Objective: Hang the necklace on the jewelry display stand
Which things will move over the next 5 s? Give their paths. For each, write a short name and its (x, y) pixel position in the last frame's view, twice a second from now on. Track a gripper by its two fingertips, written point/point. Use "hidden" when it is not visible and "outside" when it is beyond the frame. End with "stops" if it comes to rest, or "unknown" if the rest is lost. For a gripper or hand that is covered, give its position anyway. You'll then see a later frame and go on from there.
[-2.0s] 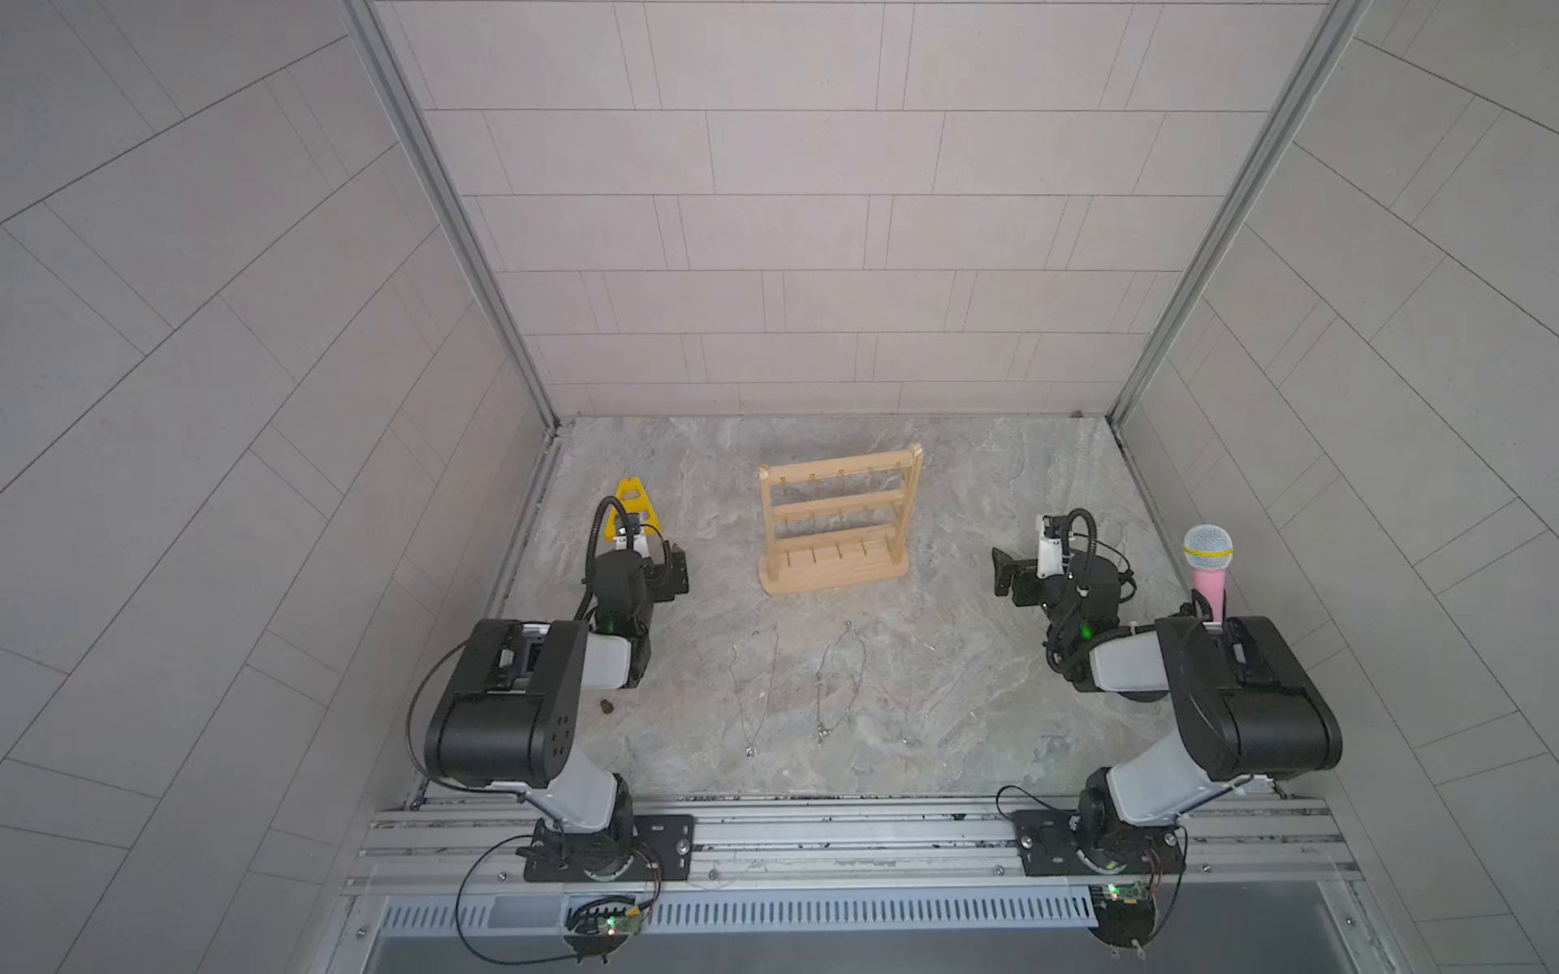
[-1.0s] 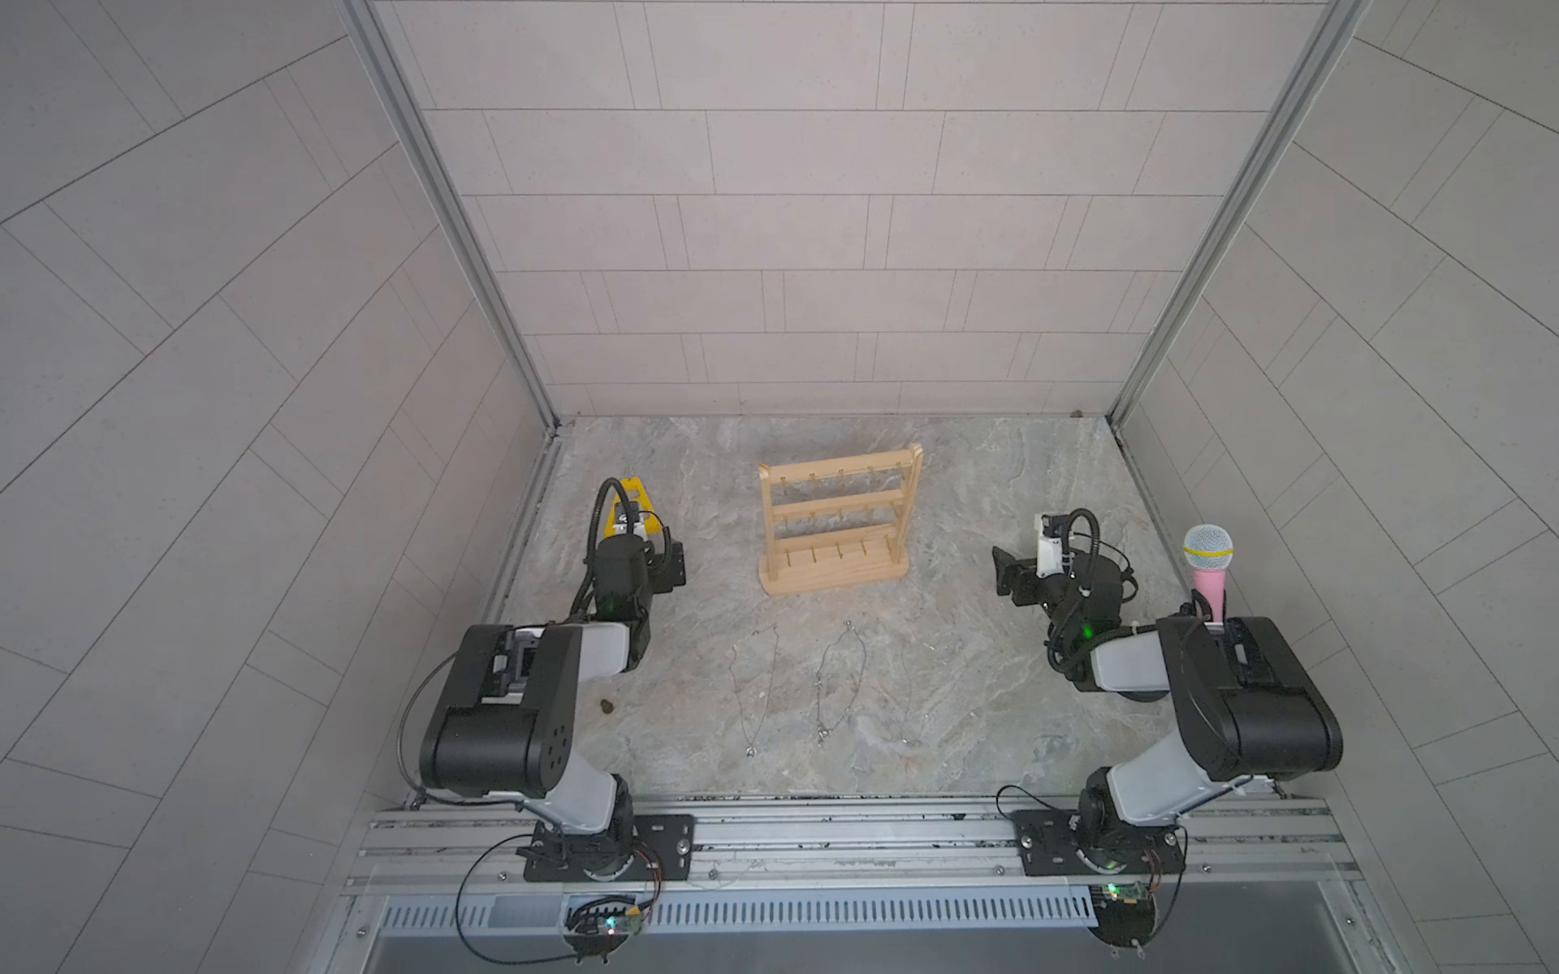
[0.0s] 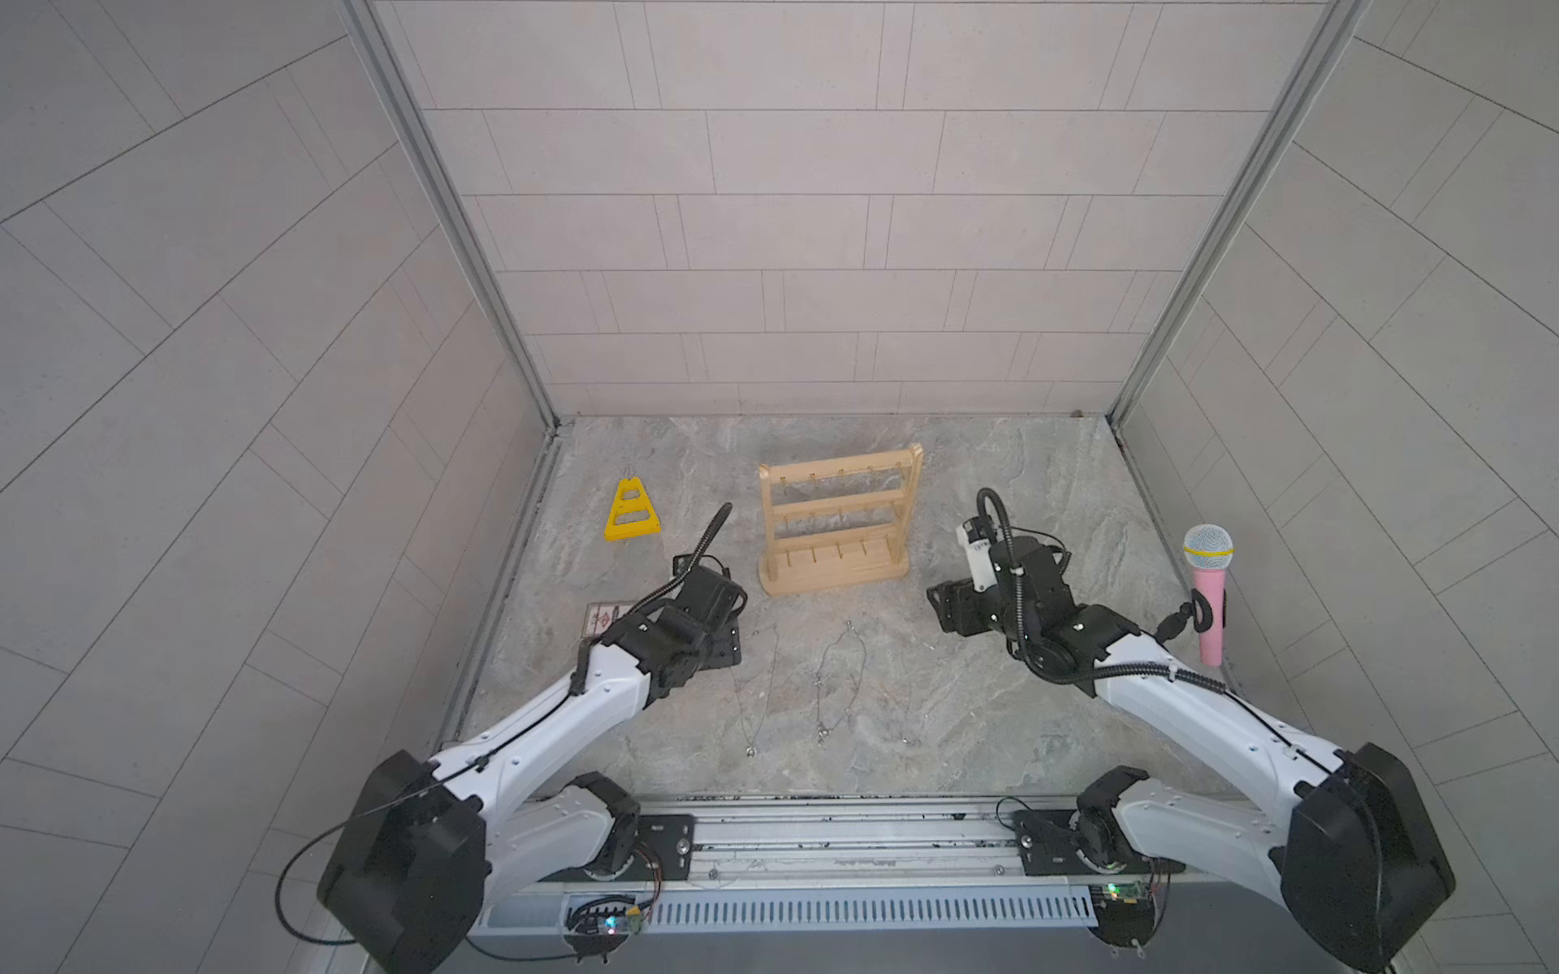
left gripper: (728, 662)/(728, 640) (743, 684)/(743, 662) (748, 689)/(748, 667) (750, 691)/(750, 671) (752, 693)/(752, 674) (757, 687)/(757, 669) (767, 679)/(767, 662) (778, 665)/(778, 651) stops
right gripper: (943, 628)/(931, 597) (935, 660)/(923, 628) stops

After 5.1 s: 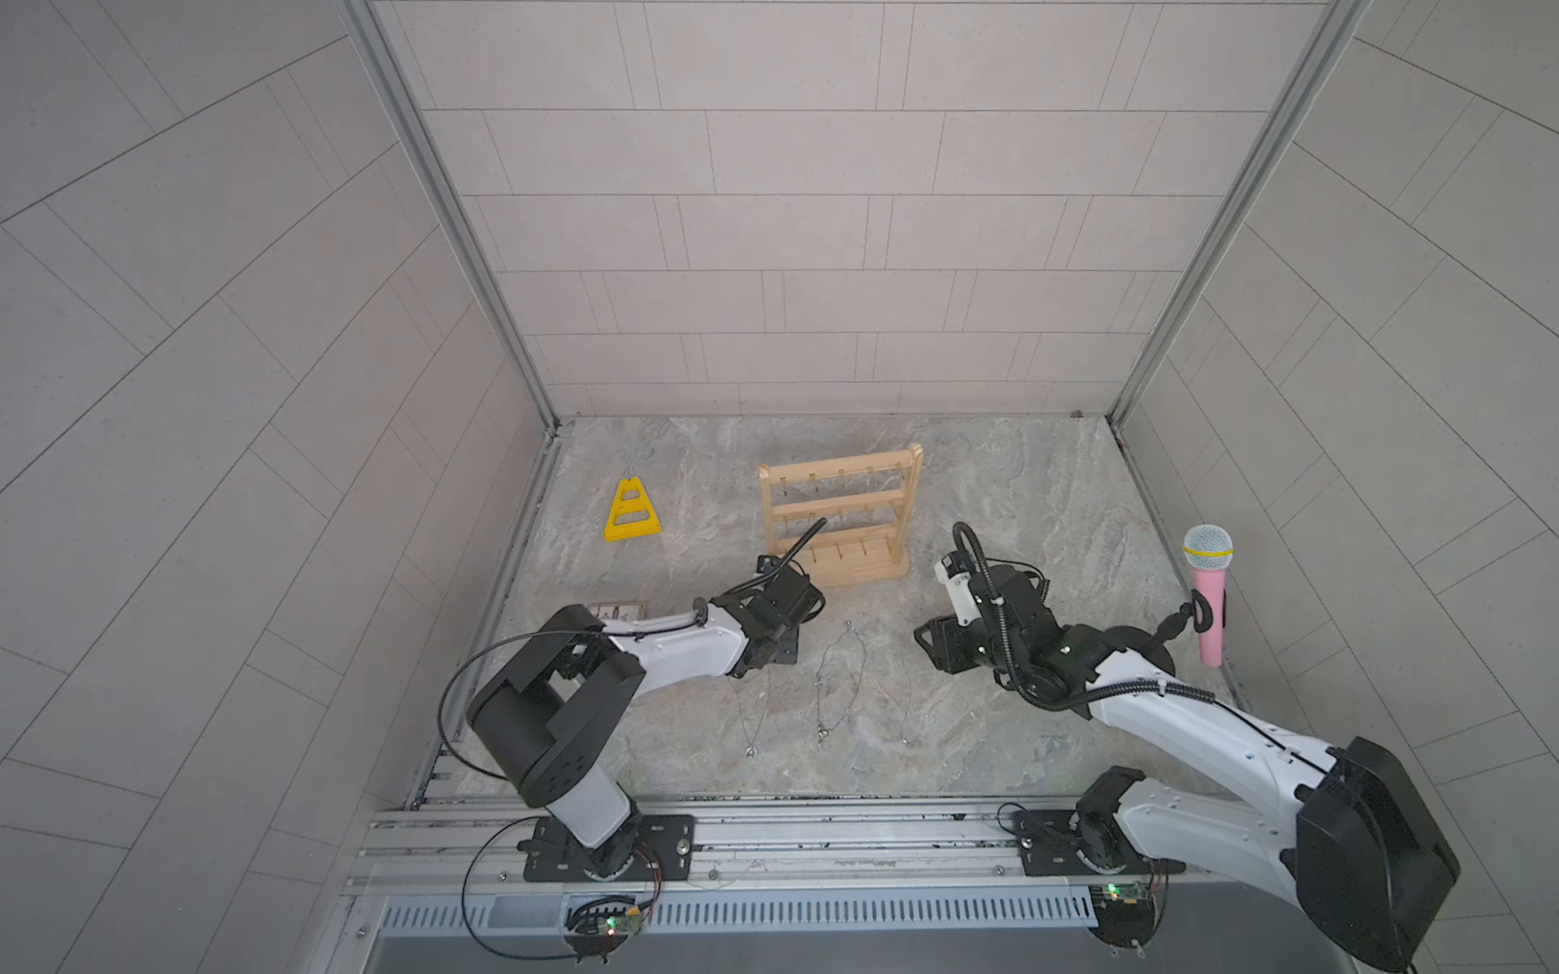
right gripper: (933, 667)/(913, 633) (931, 670)/(909, 638) (873, 672)/(867, 640) (815, 674)/(825, 642) (802, 666)/(821, 636) (816, 653)/(838, 626) (816, 657)/(838, 630) (818, 659)/(838, 633) (816, 670)/(836, 641) stops

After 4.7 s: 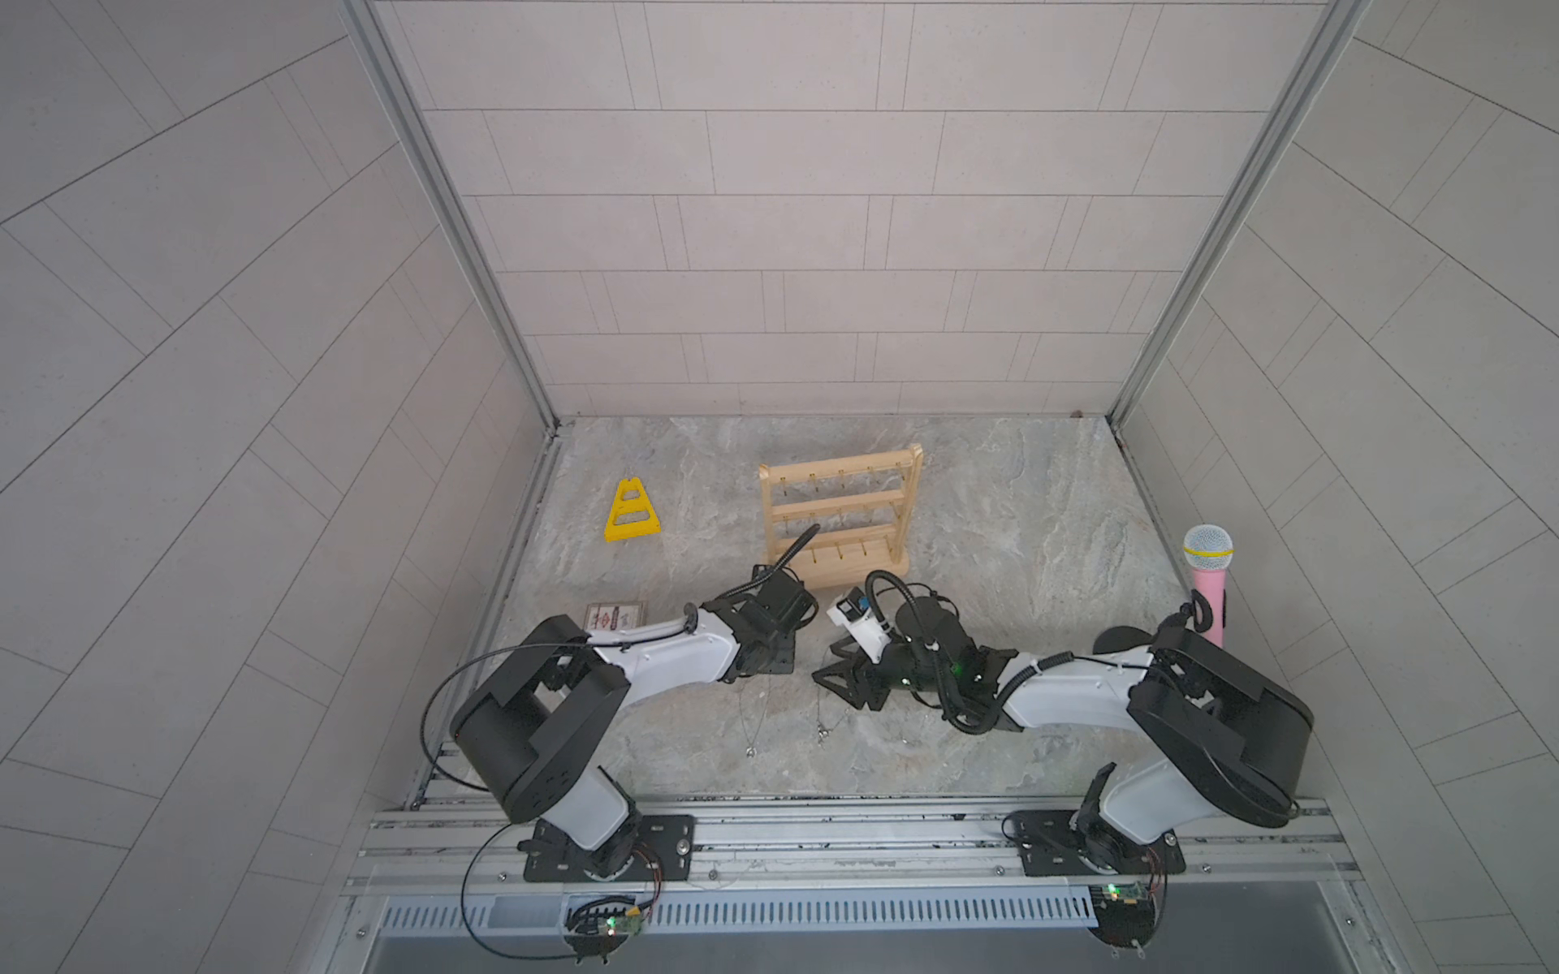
left gripper: (777, 667)/(777, 657) (775, 665)/(775, 660) (777, 662)/(777, 660) (775, 658)/(775, 656) (770, 651)/(770, 649) (766, 646)/(766, 643) (760, 640)/(760, 638) stops
right gripper: (814, 677)/(831, 648) (814, 677)/(831, 648) (811, 687)/(828, 655) (803, 687)/(820, 655) (770, 672)/(787, 640) (759, 670)/(778, 642) (751, 669)/(772, 645) (753, 667)/(770, 645) (751, 667)/(768, 645) (749, 653)/(762, 636) (747, 652)/(756, 641)

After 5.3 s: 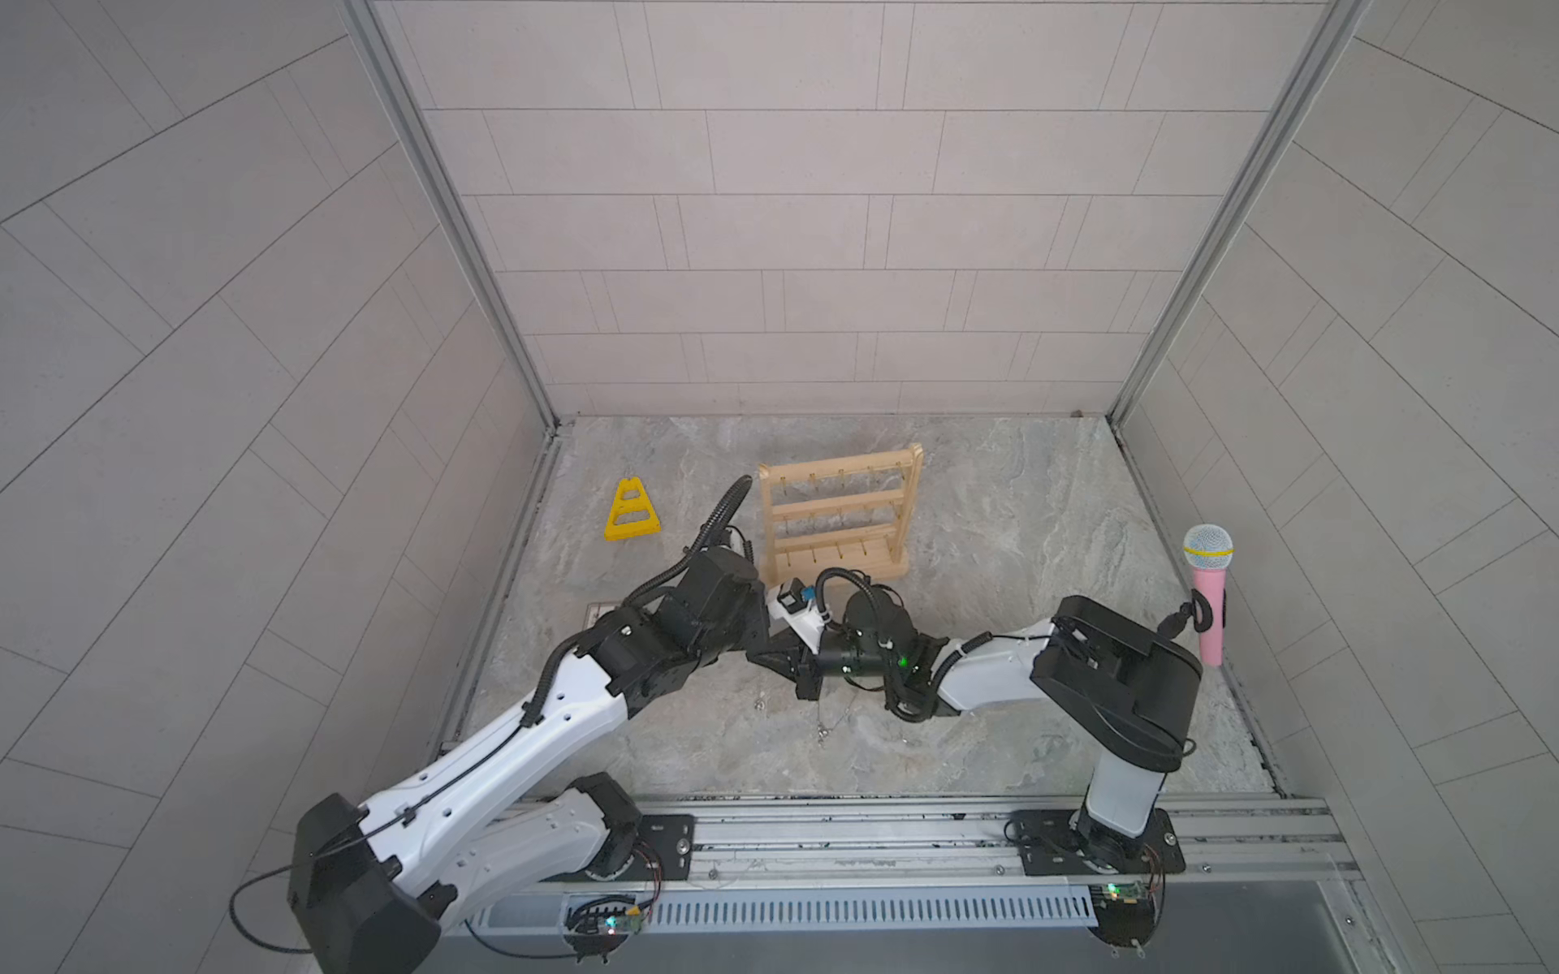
thin gold necklace: (760, 672) (761, 661) (779, 646) (801, 632) stops
left gripper: (760, 636)/(760, 633) (756, 618)/(756, 615) (774, 592)/(774, 587) (804, 583)/(803, 578) stops
right gripper: (745, 655)/(753, 648) (756, 643)/(756, 638) (786, 608)/(786, 603) (803, 584)/(803, 579) (801, 577)/(801, 572) stops

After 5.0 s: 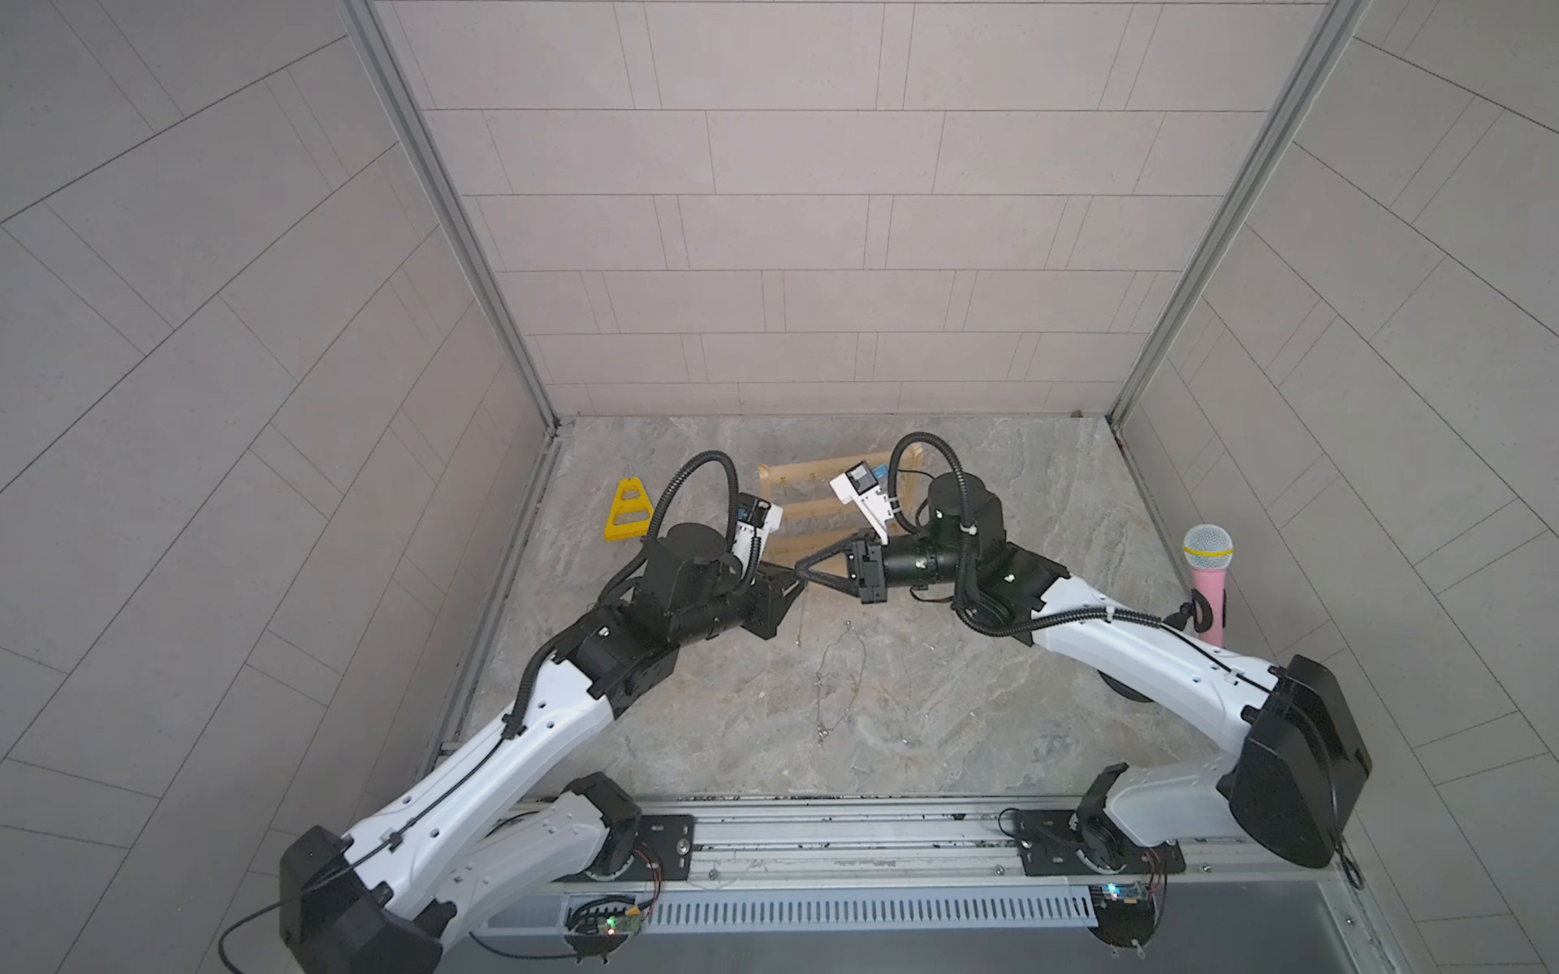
left gripper: (806, 582)/(804, 577) (804, 582)/(801, 577) (803, 580)/(800, 575) (802, 578)/(799, 573) (807, 580)/(804, 575) (808, 580)/(805, 575) (801, 576)/(798, 571) (796, 568)/(794, 563) (790, 552)/(788, 548) (784, 543)/(782, 538) (779, 538)/(777, 533)

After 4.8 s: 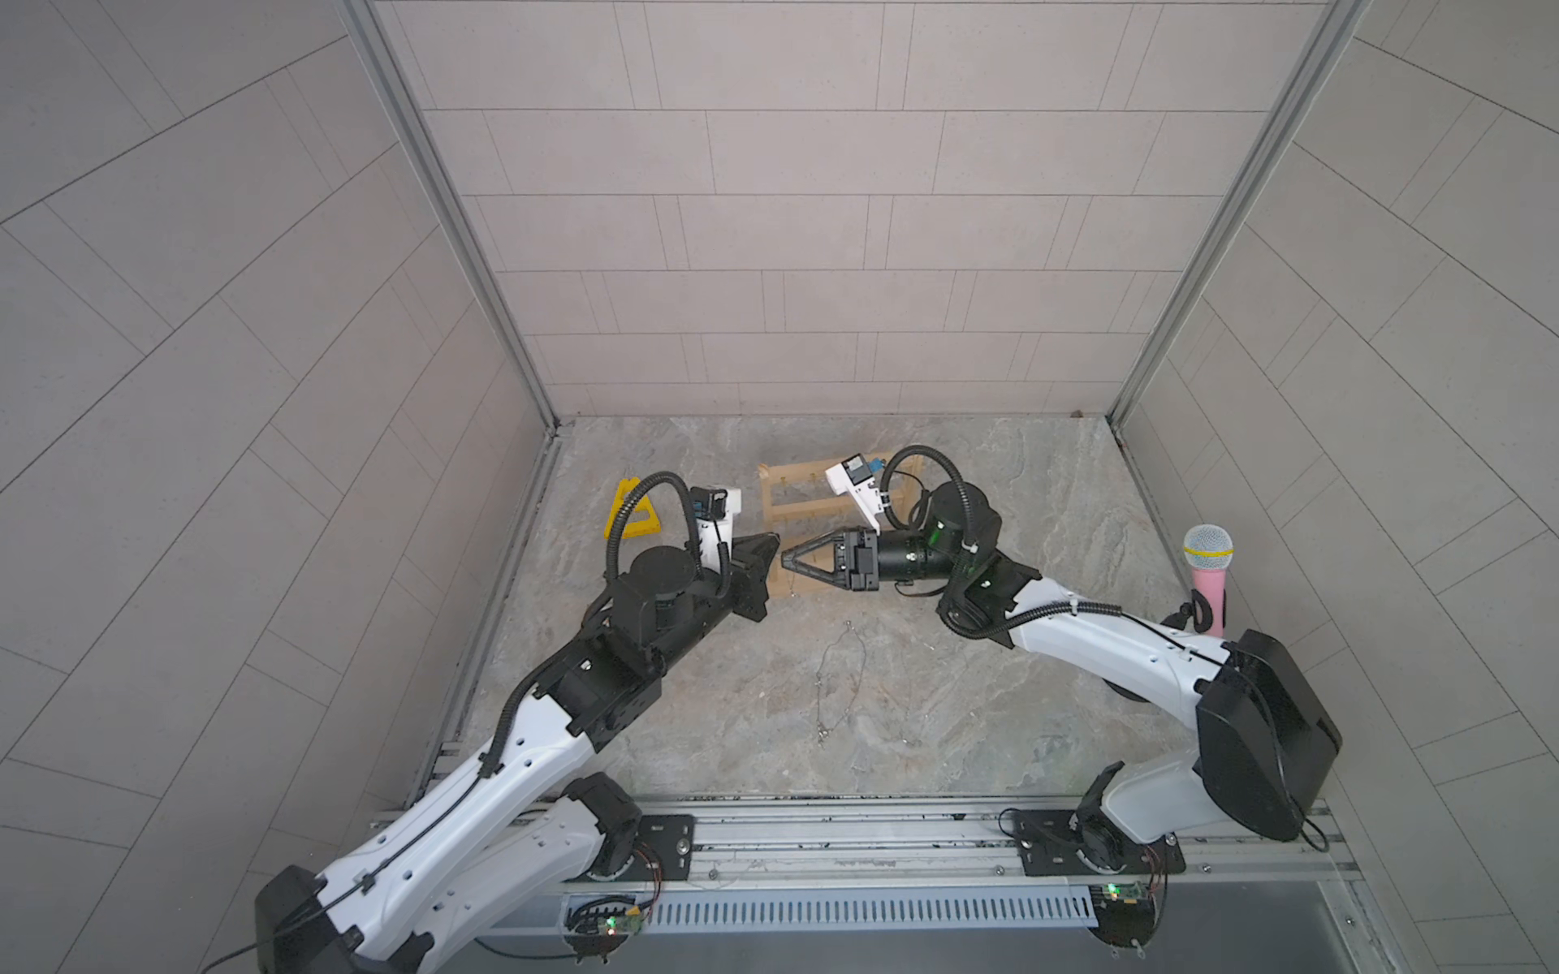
thin gold necklace: (782, 604) (784, 594) (787, 560) stops
left gripper: (779, 538)/(777, 533) (779, 538)/(777, 533) (777, 504)/(775, 499) (777, 491)/(775, 486) (777, 484)/(775, 481) (778, 482)/(776, 479) (781, 483)/(779, 478) stops
right gripper: (782, 560)/(782, 555) (787, 543)/(787, 538) (796, 509)/(796, 504) (798, 507)/(798, 502) (791, 508)/(791, 503) (783, 506)/(783, 502) stops

